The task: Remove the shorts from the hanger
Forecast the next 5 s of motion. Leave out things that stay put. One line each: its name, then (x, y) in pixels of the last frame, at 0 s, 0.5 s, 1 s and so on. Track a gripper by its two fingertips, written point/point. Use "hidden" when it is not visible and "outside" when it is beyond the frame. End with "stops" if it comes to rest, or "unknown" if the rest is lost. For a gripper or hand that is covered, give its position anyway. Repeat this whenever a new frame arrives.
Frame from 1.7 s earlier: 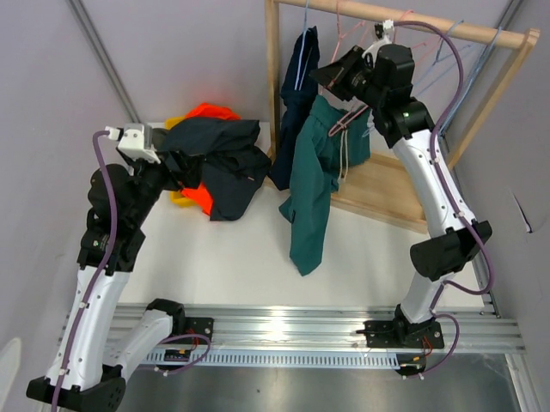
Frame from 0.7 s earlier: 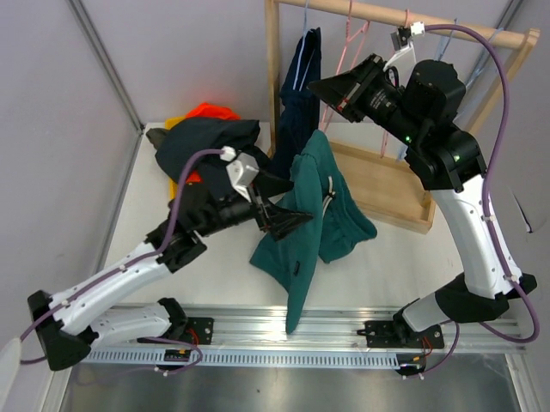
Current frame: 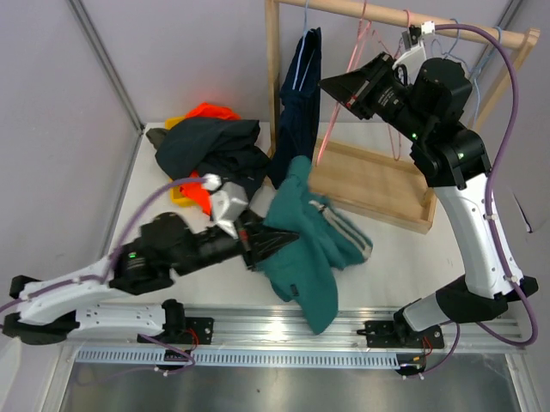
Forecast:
teal shorts: (309, 240) (231, 262) (197, 156) (195, 146) (198, 151) (204, 163) stops
pink wire hanger: (343, 90) (349, 86) (354, 77) (359, 79) (365, 81) (373, 79) (380, 81) (376, 77) (375, 73) stops
robot's left gripper: (297, 231)/(297, 231) (220, 180)/(220, 180) (171, 81)/(171, 81) (151, 51)/(151, 51) (158, 67)/(190, 61) (153, 58)/(187, 55) (198, 145)/(227, 144) (184, 139)/(217, 141) (173, 156)/(207, 160) (177, 174)/(209, 180) (181, 180)/(213, 187)
robot's right gripper: (324, 81)/(324, 82) (326, 83)/(326, 83) (338, 66)/(338, 66) (331, 67)/(331, 67) (342, 71)/(348, 89) (349, 75)/(356, 93) (360, 84)/(373, 104) (377, 106)/(408, 123) (339, 86)/(368, 92) (281, 68)/(310, 73) (294, 62)/(321, 66)

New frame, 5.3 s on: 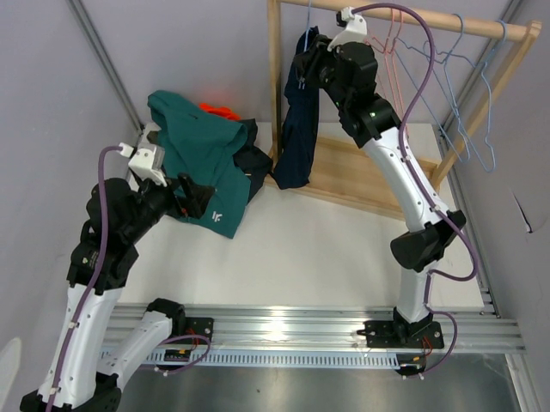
navy shorts: (299, 114) (298, 113) (293, 111) (286, 130) (279, 143) (262, 156) (269, 163) (278, 169) (268, 171) (243, 166) (207, 144)
pink wire hanger: (380, 73) (376, 73) (376, 73) (376, 76) (372, 77) (379, 77) (378, 77) (376, 77) (370, 77) (372, 77) (374, 77)
blue wire hanger: (305, 50) (302, 49) (294, 48) (286, 54) (262, 77) (259, 91) (282, 91) (305, 90) (315, 104) (349, 152) (369, 137)
robot's left gripper: (183, 181)/(214, 187) (183, 184)/(214, 190) (194, 181)/(223, 190) (214, 178)/(239, 193) (279, 198)/(299, 225) (285, 198)/(286, 198) (299, 244)/(299, 244) (305, 270)/(305, 270) (288, 235)/(288, 235) (211, 107)/(211, 107) (178, 43)/(178, 43)
robot's right gripper: (297, 59)/(306, 60) (295, 66)/(295, 66) (284, 64)/(284, 64) (287, 77)/(287, 77) (260, 98)/(260, 98) (259, 112)/(259, 112) (293, 82)/(293, 82) (304, 63)/(304, 63) (313, 90)/(313, 90) (348, 140)/(348, 140) (379, 126)/(379, 126)

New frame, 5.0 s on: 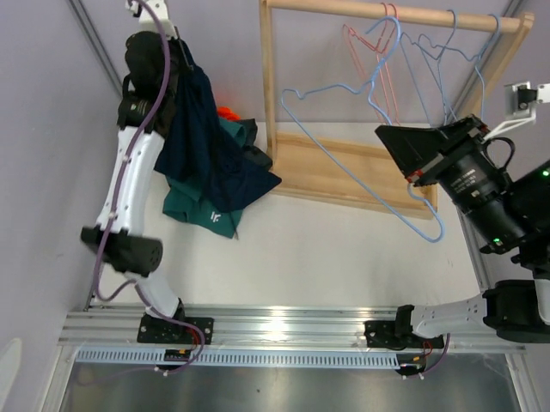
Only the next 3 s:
navy shorts: (206, 144) (211, 150) (214, 156) stops
blue wire hanger: (368, 137) (369, 113) (364, 85) (353, 74) (330, 70) stops
robot's left gripper: (176, 45)/(176, 45) (176, 67)/(206, 61) (192, 86)/(225, 82) (186, 144)/(221, 143) (180, 165)/(215, 165) (177, 172)/(211, 172) (126, 179)/(163, 178)
robot's right gripper: (376, 126)/(376, 126) (361, 125)/(361, 125) (360, 74)/(360, 74) (344, 61)/(344, 61) (328, 65)/(349, 73) (351, 89)/(384, 100) (433, 146)/(466, 151)

